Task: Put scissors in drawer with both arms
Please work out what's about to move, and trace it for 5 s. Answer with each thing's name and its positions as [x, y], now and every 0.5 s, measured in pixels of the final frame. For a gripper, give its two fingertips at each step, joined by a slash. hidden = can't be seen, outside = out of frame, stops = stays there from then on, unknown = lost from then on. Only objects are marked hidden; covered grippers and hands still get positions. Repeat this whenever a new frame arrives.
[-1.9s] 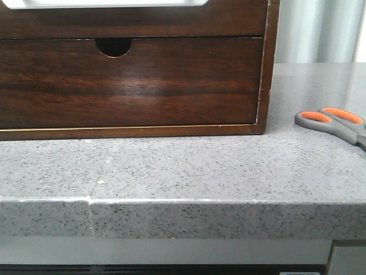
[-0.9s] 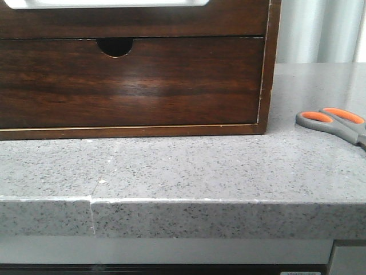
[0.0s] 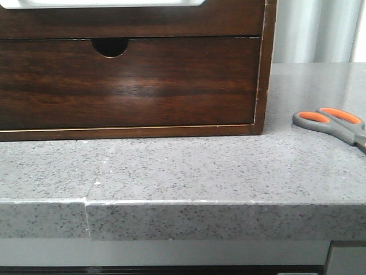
grey and orange scissors: [344, 127] [351, 127] [353, 127] [355, 127] [355, 127] [355, 127] [355, 127] [359, 127] stops
wooden drawer with white handle: [118, 11] [126, 11] [130, 11] [132, 11] [132, 11] [132, 11] [132, 11] [137, 11] [142, 9] [148, 5] [145, 5]
left gripper: outside outside outside outside [62, 22]/[57, 0] [60, 21]/[56, 0] [57, 15]/[54, 0] [58, 4]/[56, 0] [54, 0]/[53, 0] outside outside

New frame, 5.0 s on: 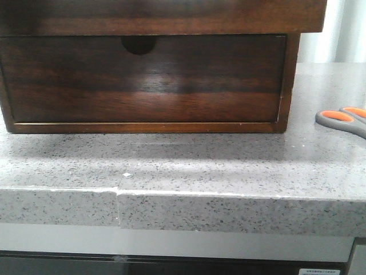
wooden drawer with white handle: [145, 5] [150, 5] [153, 13] [159, 15] stops

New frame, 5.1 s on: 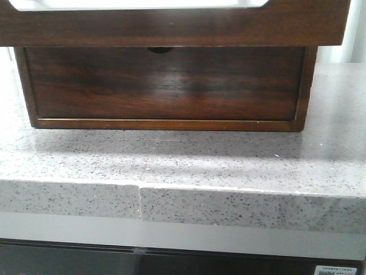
wooden drawer with white handle: [160, 15] [160, 15] [160, 15] [160, 15] [160, 15] [162, 15] [162, 15] [162, 15] [164, 16] [168, 16] [171, 16]

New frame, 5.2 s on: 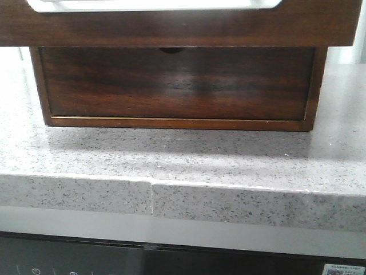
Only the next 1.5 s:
wooden drawer with white handle: [172, 15] [167, 16] [163, 17] [160, 17]

